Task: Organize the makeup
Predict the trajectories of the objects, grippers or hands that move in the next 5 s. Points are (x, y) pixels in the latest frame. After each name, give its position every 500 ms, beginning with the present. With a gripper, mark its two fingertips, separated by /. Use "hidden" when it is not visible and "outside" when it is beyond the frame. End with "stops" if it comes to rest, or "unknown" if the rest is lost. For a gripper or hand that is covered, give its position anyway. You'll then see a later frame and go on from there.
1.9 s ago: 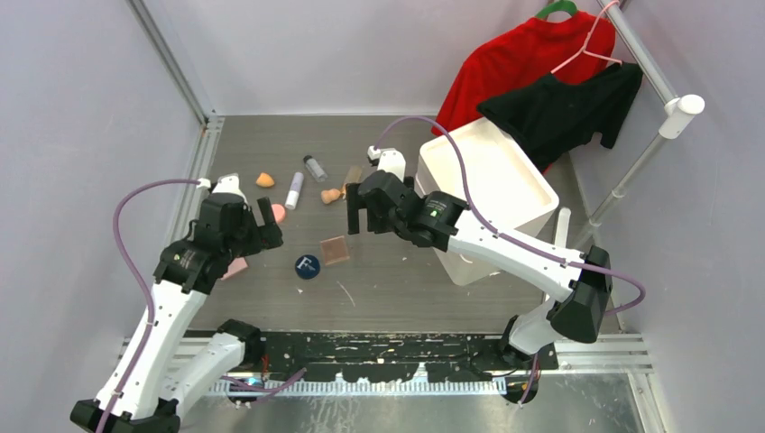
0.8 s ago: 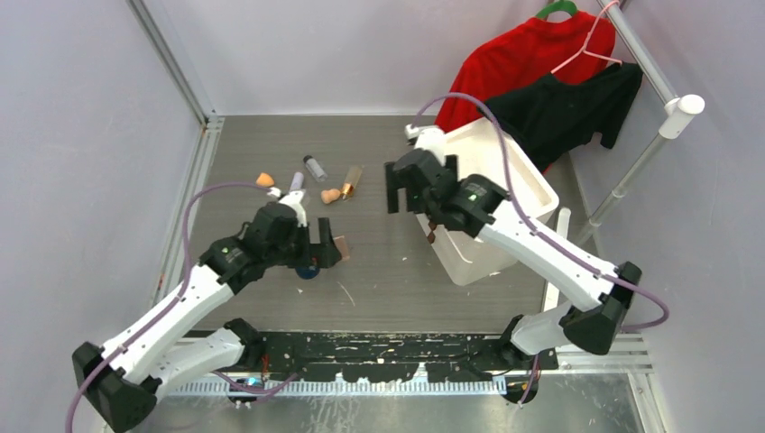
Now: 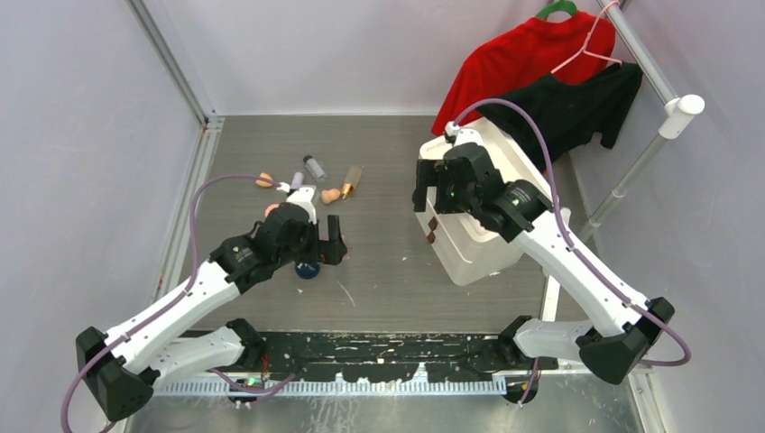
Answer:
white top drawer with brown handle: (480, 199) (462, 202) (461, 202) (461, 202) (461, 202) (461, 202) (461, 202) (459, 202) (433, 205) (414, 207) (412, 207)
robot's left gripper: (310, 244)/(345, 247) (302, 241)/(336, 242) (372, 230)/(390, 235) (407, 212)/(414, 225) (419, 203)/(425, 218) (419, 200)/(424, 213) (418, 201)/(422, 208) (421, 205)/(422, 206) (399, 203)/(400, 204) (350, 196)/(368, 213) (293, 216)/(330, 220)
robot's right gripper: (415, 198)/(454, 196) (398, 197)/(434, 193) (407, 194)/(440, 193) (413, 197)/(448, 198) (413, 197)/(448, 199) (412, 199)/(447, 201) (412, 199)/(446, 201) (415, 199)/(445, 201) (418, 199)/(449, 201) (425, 193)/(456, 197) (423, 192)/(458, 196)

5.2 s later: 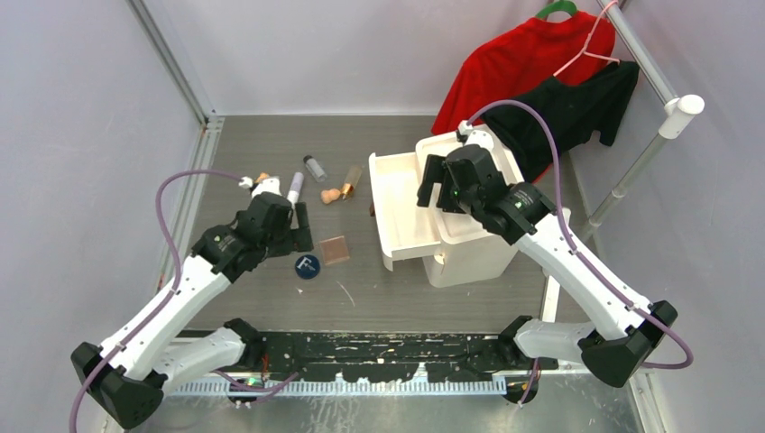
round navy compact: (307, 267) (307, 267) (307, 267) (306, 267) (302, 268) hidden hidden hidden (402, 220) stops
robot's left gripper: (271, 243)/(309, 237) (270, 275)/(307, 264) (289, 276)/(321, 260) (292, 282)/(318, 266) (291, 275)/(311, 263) (308, 223)/(333, 217) (377, 204)/(403, 210) (386, 202)/(420, 213) (283, 192)/(321, 184) (214, 257)/(243, 235) (226, 271)/(253, 249)
robot's right gripper: (421, 191)/(458, 196) (421, 189)/(460, 191) (414, 192)/(453, 193) (413, 197)/(451, 197) (414, 197)/(452, 199) (427, 197)/(467, 199) (449, 171)/(491, 176) (452, 175)/(494, 181) (447, 177)/(489, 182) (422, 179)/(462, 182) (416, 167)/(458, 171)

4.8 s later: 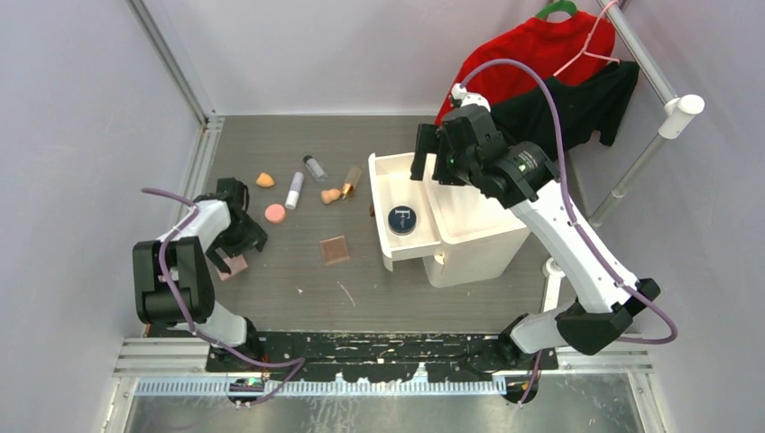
pink rectangular palette: (231, 266) (231, 266) (231, 266) (231, 266) (231, 266) (232, 265) (241, 259) (244, 257) stops
robot's left gripper: (228, 272)/(256, 251) (218, 268)/(244, 243) (219, 273)/(243, 246) (209, 269)/(240, 250) (218, 269)/(246, 255) (220, 269)/(244, 257) (232, 261)/(249, 251) (238, 239)/(270, 225) (226, 264)/(259, 252) (233, 267)/(261, 255) (239, 260)/(262, 248)
robot's right gripper: (415, 167)/(456, 171) (418, 171)/(460, 175) (412, 186)/(452, 186) (401, 187)/(439, 186) (403, 184)/(442, 184) (410, 177)/(449, 177) (417, 175)/(456, 176) (424, 175)/(465, 177) stops

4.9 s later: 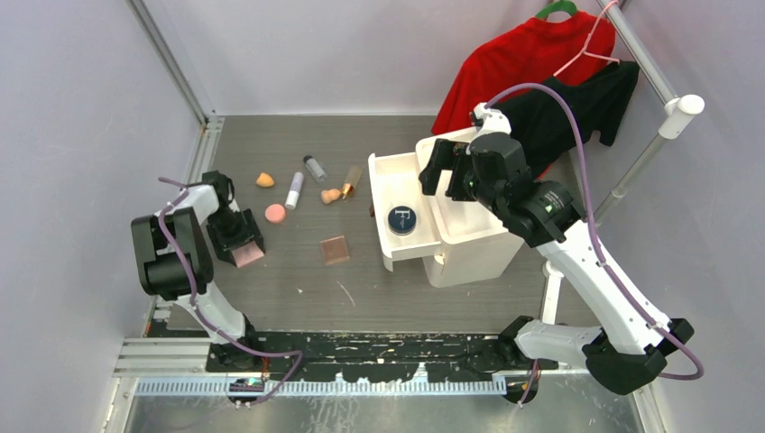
pink rectangular palette: (247, 254) hidden hidden (398, 194) stops
brown square palette: (335, 250) (335, 250) (335, 250) (335, 250) (335, 250) (335, 250) (335, 250) (334, 251) (329, 229) hidden hidden
robot's left gripper: (238, 263)/(261, 252) (269, 188)/(296, 183) (369, 170)/(395, 176) (379, 174)/(412, 185) (312, 176)/(350, 180) (299, 243)/(336, 241) (320, 250)/(354, 245) (319, 255)/(346, 250) (316, 237)/(339, 232) (354, 163)/(381, 165) (381, 178)/(418, 188)
robot's right gripper: (422, 175)/(463, 177) (428, 168)/(469, 172) (452, 157)/(495, 167) (457, 157)/(500, 169) (453, 159)/(495, 170) (447, 160)/(489, 171) (443, 161)/(485, 172) (441, 162)/(482, 173) (441, 163)/(481, 173) (444, 161)/(485, 173) (451, 162)/(492, 174)

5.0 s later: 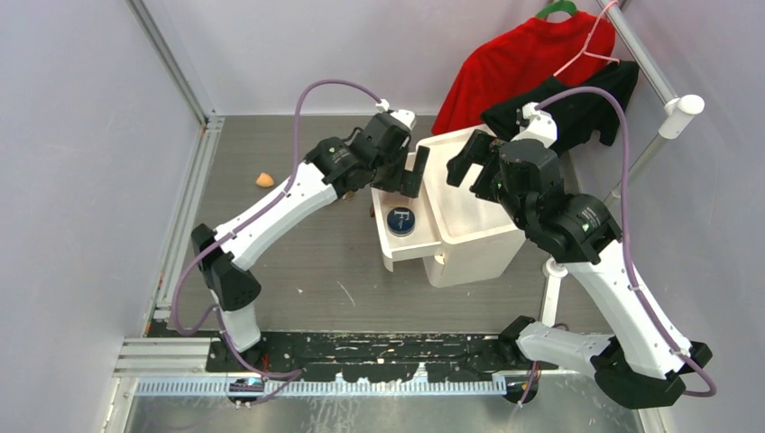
round pink puff: hidden (275, 213) (275, 213) (275, 213) (273, 213) (268, 204) hidden hidden (392, 193) stops
robot's left gripper: (381, 177)/(418, 187) (305, 174)/(343, 173) (258, 217)/(293, 209) (263, 226)/(294, 220) (261, 220)/(285, 214) (261, 217)/(279, 213) (321, 163)/(343, 166) (387, 171)/(407, 179) (381, 170)/(414, 184) (307, 194)/(341, 195) (338, 203)/(368, 203)
robot's right gripper: (452, 162)/(492, 174) (451, 165)/(491, 176) (448, 165)/(489, 177) (448, 165)/(489, 177) (446, 165)/(486, 177) (441, 165)/(482, 176) (449, 161)/(491, 170) (462, 161)/(505, 172) (463, 164)/(506, 175) (457, 168)/(500, 178) (415, 180)/(453, 188)

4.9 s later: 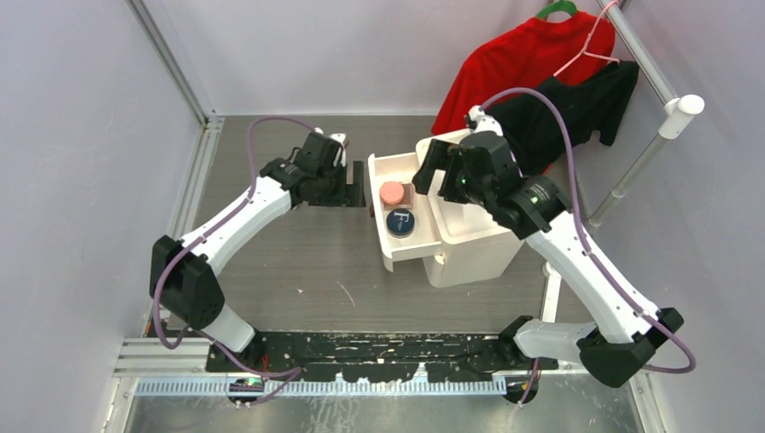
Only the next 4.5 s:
white top drawer with brown handle: (412, 207) (418, 205) (428, 203) (432, 206) (428, 207) (445, 206) (460, 205) (467, 205) stops
round navy compact: (400, 221) (406, 219) (415, 218) (424, 222) (419, 223) hidden hidden hidden hidden hidden
brown square palette: (397, 195) (404, 193) (414, 191) (420, 195) (416, 195) hidden hidden hidden hidden hidden
round pink puff: (392, 193) (399, 190) (409, 188) (414, 193) (411, 193) hidden hidden hidden hidden hidden
robot's left gripper: (335, 203)/(365, 203) (354, 204)/(382, 202) (365, 208)/(393, 206) (364, 210)/(395, 207) (362, 215)/(391, 215) (367, 219)/(395, 219) (402, 208)/(428, 206) (400, 206)/(426, 206) (390, 222)/(405, 235) (418, 219)/(426, 240)
robot's right gripper: (417, 178)/(455, 185) (410, 179)/(442, 191) (416, 177)/(448, 191) (418, 178)/(450, 192) (410, 180)/(441, 194) (411, 179)/(441, 193) (409, 179)/(439, 193) (409, 179)/(439, 193) stops

